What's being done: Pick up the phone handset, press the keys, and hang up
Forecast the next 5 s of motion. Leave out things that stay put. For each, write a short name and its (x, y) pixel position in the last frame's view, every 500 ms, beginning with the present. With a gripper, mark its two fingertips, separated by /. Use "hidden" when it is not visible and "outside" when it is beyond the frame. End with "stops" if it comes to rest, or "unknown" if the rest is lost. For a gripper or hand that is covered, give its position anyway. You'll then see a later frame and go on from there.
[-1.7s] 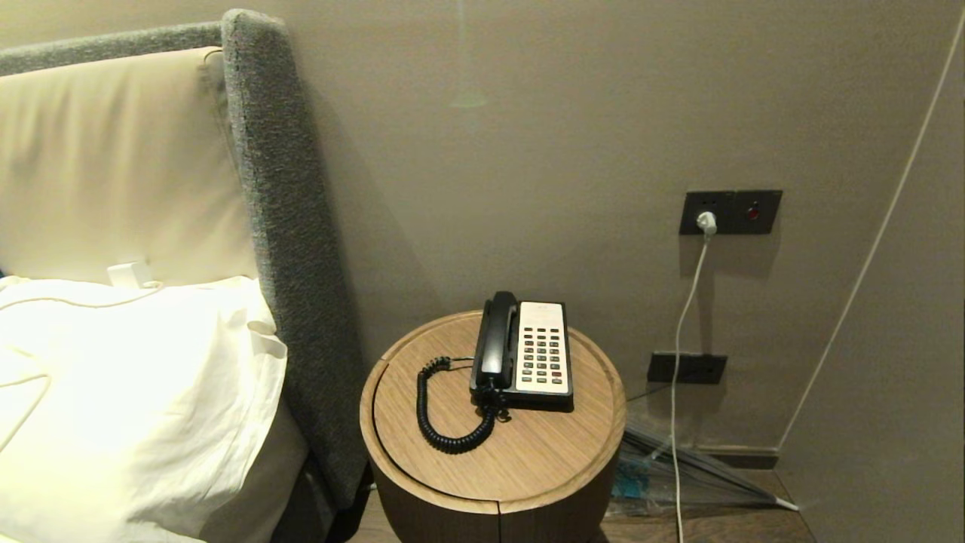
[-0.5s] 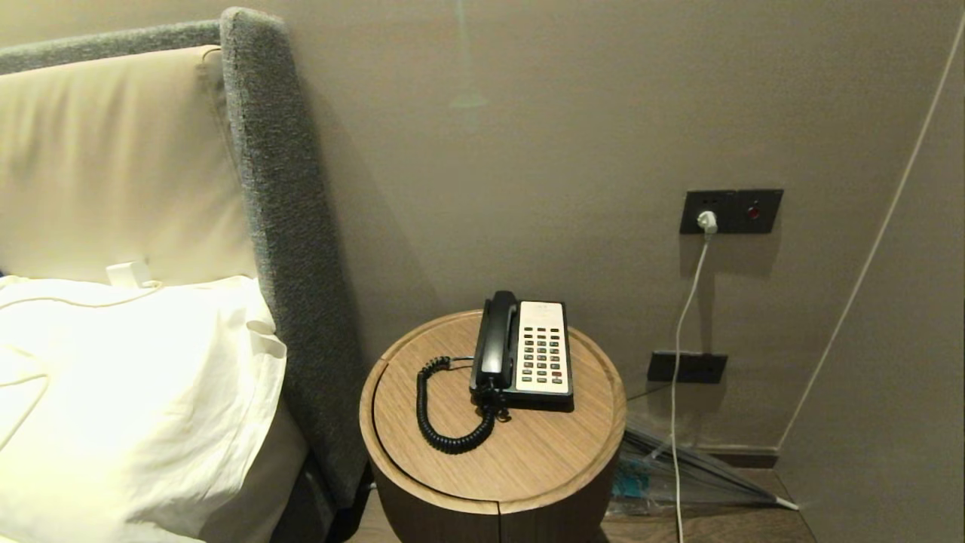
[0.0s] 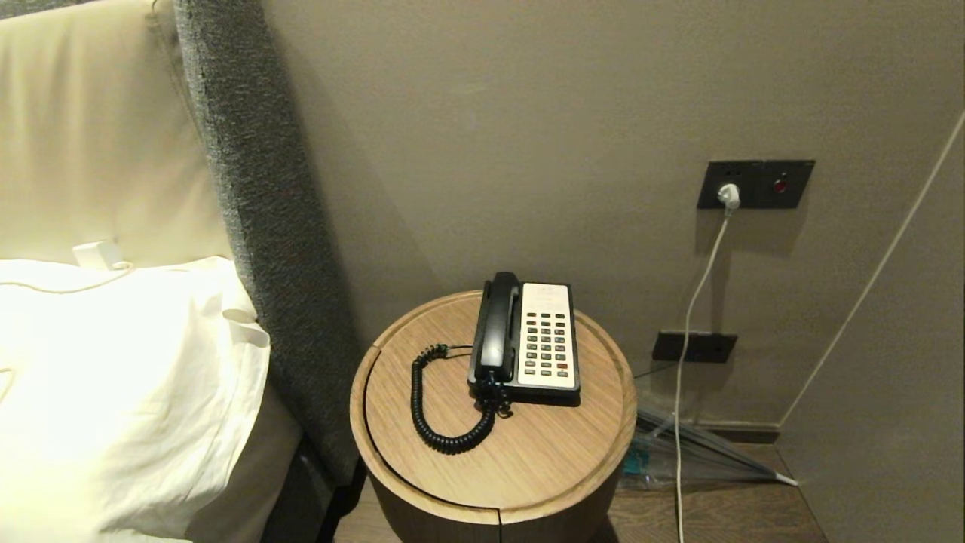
black phone handset: (496, 327) (497, 315) (499, 307) (501, 300) stops
phone base with white keypad: (525, 342) (529, 331) (534, 324) (540, 318) stops
robot's left gripper: outside outside outside outside outside outside outside (304, 218)/(306, 218) (448, 287)/(463, 291) (444, 260)/(514, 282) (454, 257)/(542, 285)

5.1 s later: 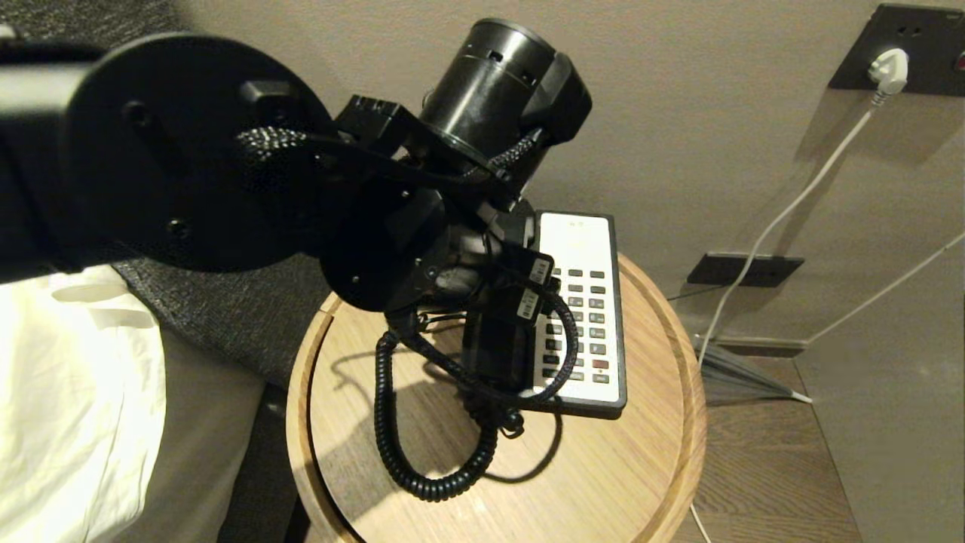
black phone handset: (502, 294) (502, 294) (502, 294) (496, 293) (464, 270) (338, 234) (181, 194) (53, 106) (13, 23) hidden hidden
robot's left gripper: (455, 261)/(545, 290) (452, 265)/(545, 296) (466, 273)/(529, 294) (479, 278)/(516, 290) (459, 245)/(499, 255) (348, 137)/(399, 132) (180, 160)/(202, 99) outside outside outside outside

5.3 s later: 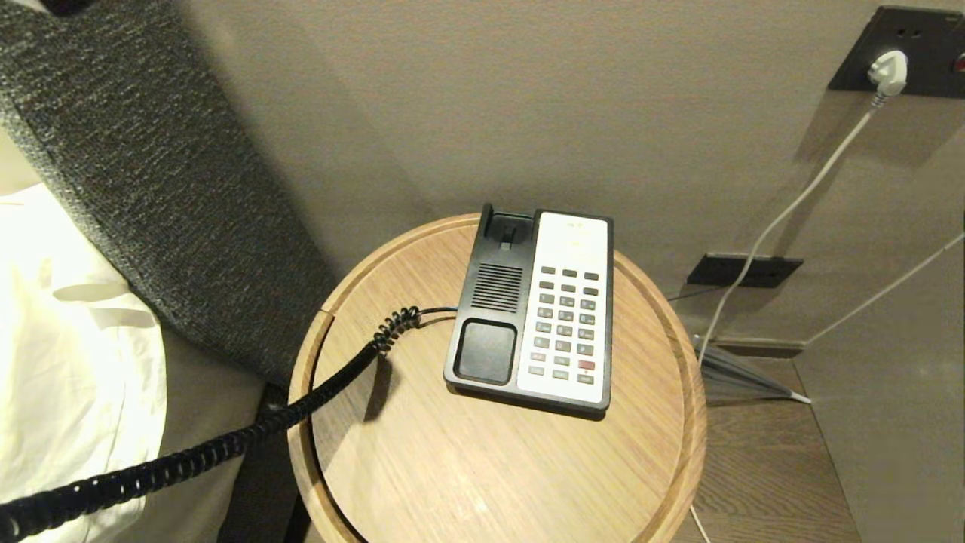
robot's right gripper: outside outside outside outside outside outside outside (641, 128)/(643, 128) (609, 231)/(611, 230) (608, 292)/(610, 291) (599, 300)/(601, 299)

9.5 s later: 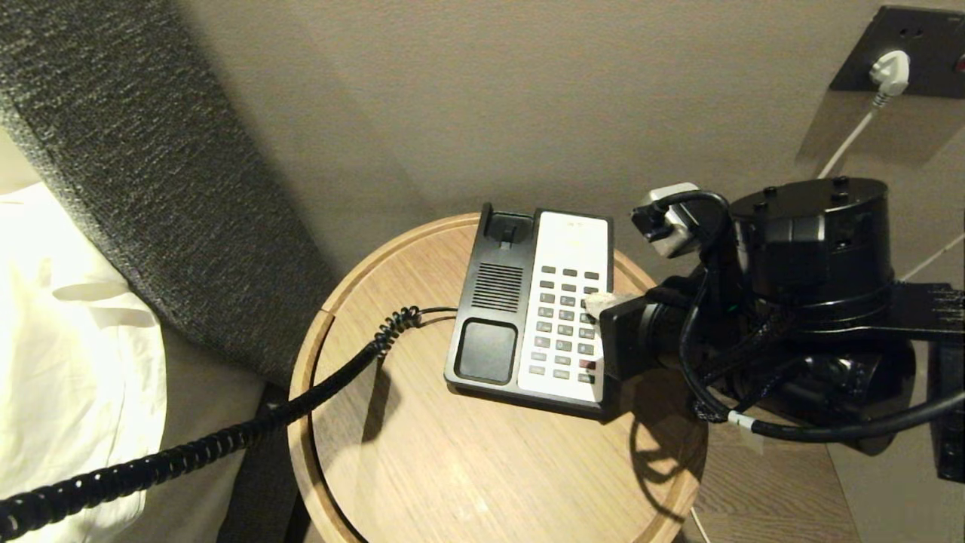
robot's right gripper: (595, 306)/(596, 306) (592, 298)/(594, 297) (594, 302)/(596, 302) (593, 309)/(594, 308) (593, 318)/(595, 317) (591, 324)/(593, 323) (588, 318)/(590, 318) (589, 319)/(591, 318) (596, 332)/(598, 331) stops

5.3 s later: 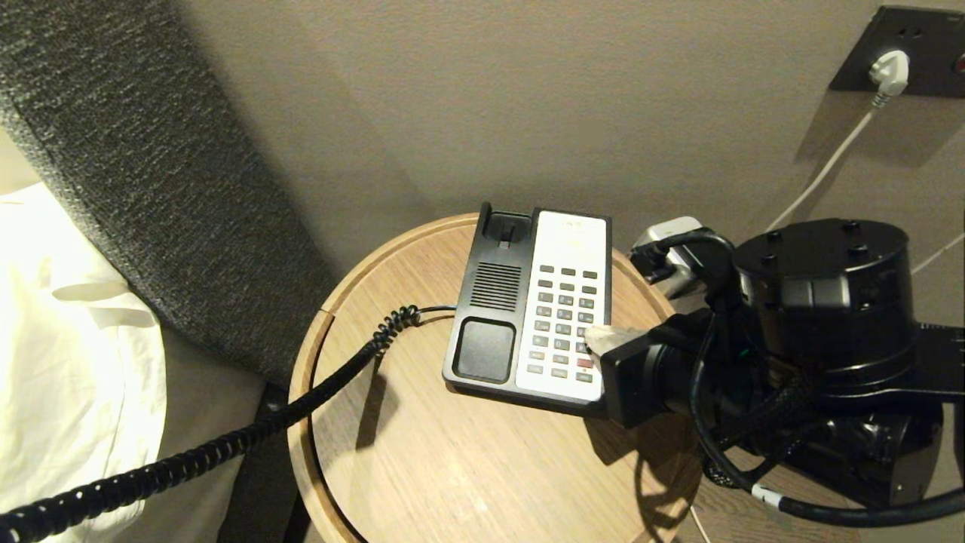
robot's right gripper: (592, 339)/(594, 338) (588, 335)/(590, 334) (589, 343)/(591, 342) (586, 346)/(587, 346) (589, 355)/(591, 354) (588, 349)/(590, 347) (592, 375)/(594, 374) stops

